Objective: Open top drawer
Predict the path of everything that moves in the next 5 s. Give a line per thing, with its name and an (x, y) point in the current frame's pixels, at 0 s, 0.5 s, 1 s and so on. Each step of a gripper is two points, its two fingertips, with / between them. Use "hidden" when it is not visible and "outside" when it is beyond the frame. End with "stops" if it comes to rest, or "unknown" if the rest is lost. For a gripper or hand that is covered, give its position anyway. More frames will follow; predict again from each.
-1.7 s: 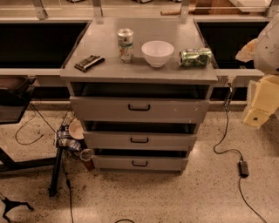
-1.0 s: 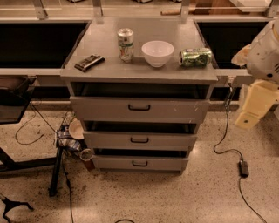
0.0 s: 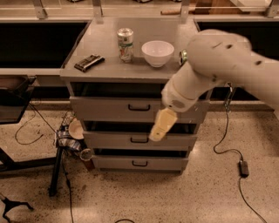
robot gripper with yellow fingers: (155, 139)/(154, 132) (134, 139)/(135, 131) (124, 138)/(126, 130) (120, 135)/(122, 127) (117, 132)/(119, 124) (114, 128)/(116, 121) (112, 129)/(114, 117) (111, 130)/(114, 113) (111, 128)/(115, 110) (114, 121)/(116, 110) (116, 116)/(117, 111)

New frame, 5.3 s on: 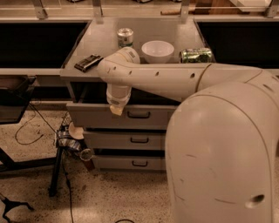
grey drawer with black handle: (139, 108) (139, 110) (139, 113) (138, 116) (139, 118) (138, 120) (138, 121) (139, 122) (138, 123) stops
robot gripper with yellow fingers: (117, 115)/(117, 111) (117, 118)/(117, 115) (116, 122)/(116, 118) (116, 127)/(116, 123) (118, 132)/(118, 128) (117, 135)/(117, 131) (119, 137)/(119, 132) (121, 139)/(121, 134) (124, 141)/(124, 137) (124, 143)/(124, 139) (124, 145)/(124, 141)

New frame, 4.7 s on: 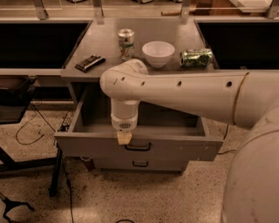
grey drawer with black handle: (138, 125) (138, 126) (138, 127) (138, 128) (138, 128) (138, 129) (137, 131) (137, 132) (137, 134) stops
robot gripper with yellow fingers: (124, 144)/(124, 139) (125, 146)/(125, 142) (125, 148)/(125, 144) (125, 151)/(125, 146) (128, 160)/(127, 145) (135, 172)/(131, 144) (146, 181)/(136, 149) (155, 189)/(139, 153) (160, 191)/(140, 155) (172, 192)/(147, 157) (176, 183)/(162, 150)

